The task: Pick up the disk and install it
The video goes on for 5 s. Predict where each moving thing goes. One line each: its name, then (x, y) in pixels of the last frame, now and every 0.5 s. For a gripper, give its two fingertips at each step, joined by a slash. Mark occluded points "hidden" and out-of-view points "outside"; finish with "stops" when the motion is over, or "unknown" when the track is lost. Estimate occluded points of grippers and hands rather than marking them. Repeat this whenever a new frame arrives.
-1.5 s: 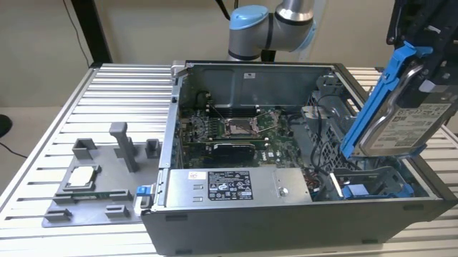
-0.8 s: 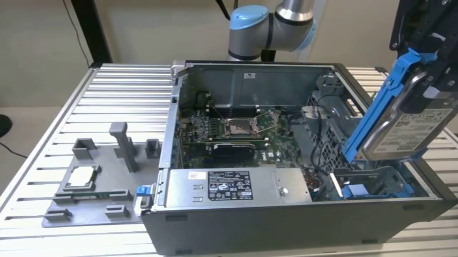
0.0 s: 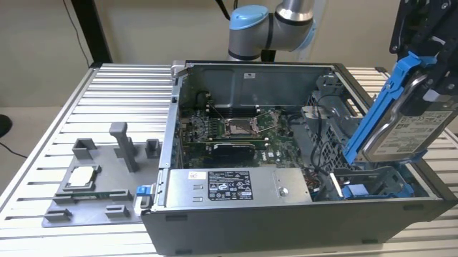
hard disk in blue caddy: (413, 111) (412, 113) (412, 114) (411, 117) (410, 123) (407, 129) (404, 134) (402, 138) stops
gripper: (398, 103)/(398, 103) (397, 104)/(397, 104) (396, 103)/(396, 103) (397, 108)/(397, 108) (395, 115)/(395, 115) (392, 120)/(392, 120) (389, 126)/(389, 126) (388, 130)/(388, 130) stops

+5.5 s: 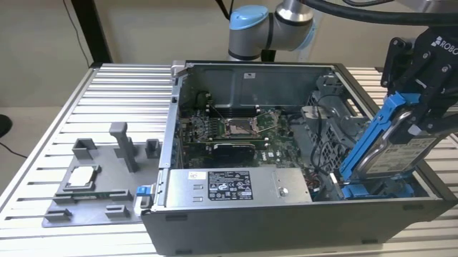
hard disk in blue caddy: (402, 139) (401, 140) (399, 141) (397, 143) (395, 144) (393, 147) (390, 150) (387, 153) (382, 160) (377, 166) (372, 172)
gripper: (388, 131)/(388, 131) (387, 131)/(387, 131) (385, 132)/(385, 132) (383, 134)/(383, 134) (381, 136)/(381, 136) (379, 139)/(379, 139) (376, 143)/(376, 143) (373, 147)/(373, 147) stops

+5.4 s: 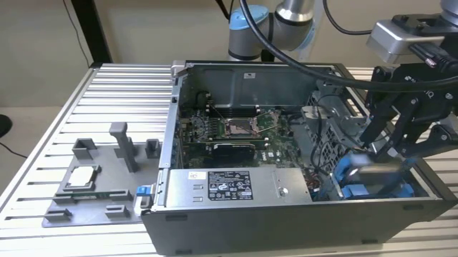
hard disk in blue caddy: (369, 177) (360, 188) stops
gripper: (361, 122)/(394, 167) (361, 122)/(394, 167) (361, 122)/(394, 167) (361, 123)/(394, 168) (361, 123)/(394, 168) (361, 123)/(394, 168) (361, 124)/(393, 169) (359, 127)/(390, 172) (358, 130)/(386, 175) (358, 133)/(381, 178) (358, 135)/(377, 180)

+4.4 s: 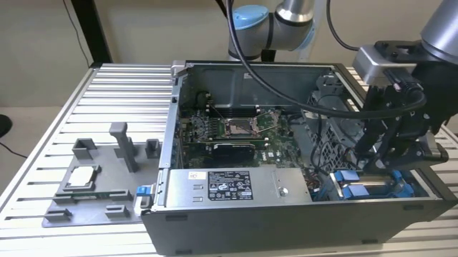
gripper: (357, 133)/(382, 178) (358, 135)/(377, 180) (358, 135)/(377, 180) (358, 136)/(375, 180) (359, 136)/(374, 181) (359, 137)/(372, 181) (359, 136)/(370, 180) (359, 132)/(369, 176) (360, 127)/(368, 171) stops

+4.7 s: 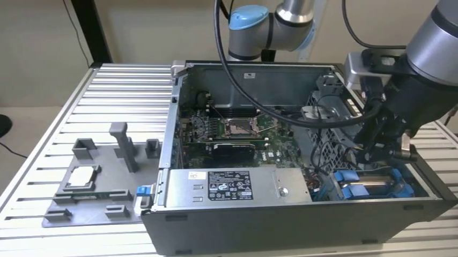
gripper: (360, 126)/(367, 169) (359, 126)/(367, 170) (359, 127)/(367, 170) (359, 151)/(359, 151) (359, 151)/(359, 151) (359, 151)/(359, 151) (359, 151)/(359, 151) (359, 153)/(359, 153) (359, 153)/(359, 153) (359, 153)/(359, 153) (362, 158)/(362, 158)

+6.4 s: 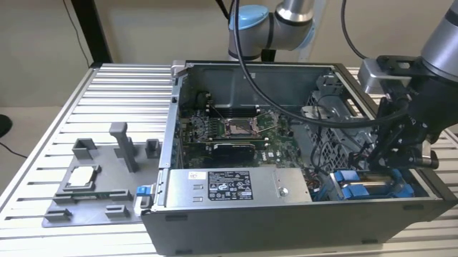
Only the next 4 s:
gripper: (373, 164)/(373, 164) (374, 164)/(374, 164) (374, 164)/(374, 164) (376, 163)/(376, 163) (379, 164)/(379, 164) stops

